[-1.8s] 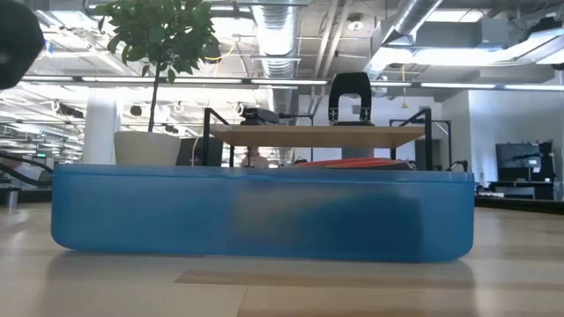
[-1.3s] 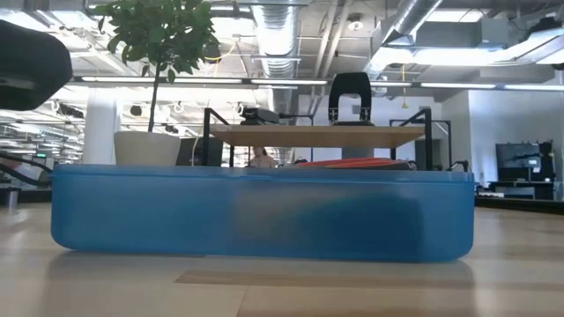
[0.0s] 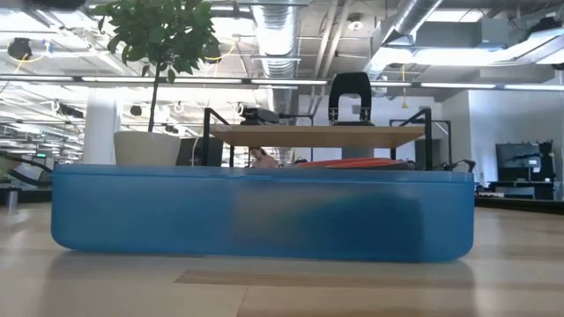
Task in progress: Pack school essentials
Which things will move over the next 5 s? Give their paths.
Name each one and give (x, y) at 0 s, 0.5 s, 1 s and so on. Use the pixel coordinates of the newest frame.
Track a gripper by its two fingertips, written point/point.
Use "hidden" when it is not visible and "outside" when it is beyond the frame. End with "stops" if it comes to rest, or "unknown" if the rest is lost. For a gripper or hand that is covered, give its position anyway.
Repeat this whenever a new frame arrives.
green tape dispenser: (2, 165) (144, 124) (209, 153) (213, 186) (208, 193) (201, 201) (195, 210) (194, 211) (194, 211) (194, 211) (187, 212)
robot's left gripper: outside (170, 86)/(158, 87) (225, 114)/(205, 117) (216, 135)/(183, 148) (217, 176)/(194, 193) (207, 46)/(188, 44) (173, 42)/(159, 24) (172, 124)/(170, 117) (168, 180)/(170, 179) (189, 209)/(189, 209) (201, 208)/(201, 208)
robot's right gripper: outside outside outside outside outside outside (422, 94)/(424, 97) (412, 159)/(413, 159) (404, 214)/(404, 214) (388, 217)/(389, 217) (368, 207)/(368, 207)

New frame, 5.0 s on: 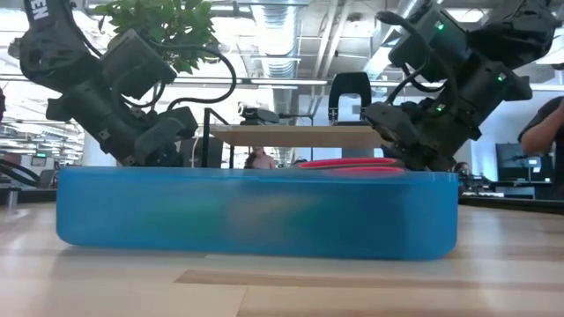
blue translucent pencil box: (260, 211) (256, 212) (252, 212) (241, 210) (206, 190) (200, 177) (213, 169) (223, 158) (216, 147) (211, 148) (207, 157)
green tape dispenser: (187, 212) (183, 213) (180, 214) (172, 215) (140, 199) (133, 197) (141, 204) (148, 210) stops
red and black scissors: (337, 166) (337, 166) (337, 166) (336, 165) (293, 161) (279, 160) (285, 162) (289, 164) stops
robot's left gripper: (201, 208)/(201, 208) (201, 208)/(201, 208) (203, 206)/(203, 206) (210, 197)/(210, 197) (216, 153)/(216, 153) (198, 163)/(198, 163) (202, 157)/(202, 157) (202, 132)/(202, 132) (176, 65)/(176, 65) (142, 51)/(142, 51) (135, 51)/(135, 51)
robot's right gripper: (368, 207)/(368, 207) (366, 205)/(366, 205) (362, 201)/(362, 202) (349, 188)/(349, 188) (340, 176)/(340, 177) (332, 166)/(333, 167) (323, 86)/(323, 86) (321, 72)/(321, 72) (320, 18)/(320, 19) (246, 31)/(247, 32) (263, 26)/(264, 26)

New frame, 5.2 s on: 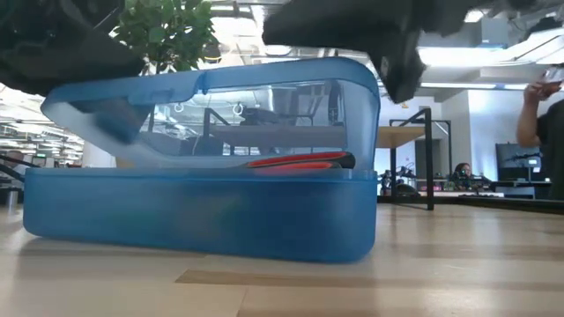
blue translucent pencil box: (206, 161) (206, 190) (208, 197) stops
robot's left gripper: (134, 61)/(134, 61) (116, 112)/(116, 112) (110, 143)/(110, 143) outside outside outside outside outside (135, 2)/(135, 2) (128, 17)/(128, 17) (128, 31)/(128, 31)
robot's right gripper: (269, 43)/(269, 44) (263, 126)/(263, 127) (277, 159)/(277, 159) (279, 0)/(279, 2) outside outside outside outside outside (464, 44)/(464, 44) (458, 65)/(458, 65)

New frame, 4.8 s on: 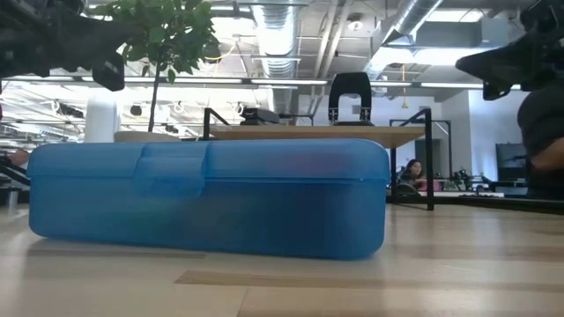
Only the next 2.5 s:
robot's left gripper: (129, 31)/(129, 31) (129, 33)/(129, 33) (133, 67)/(133, 67) stops
robot's right gripper: (459, 62)/(459, 62) (455, 69)/(455, 70) (452, 73)/(450, 74) stops

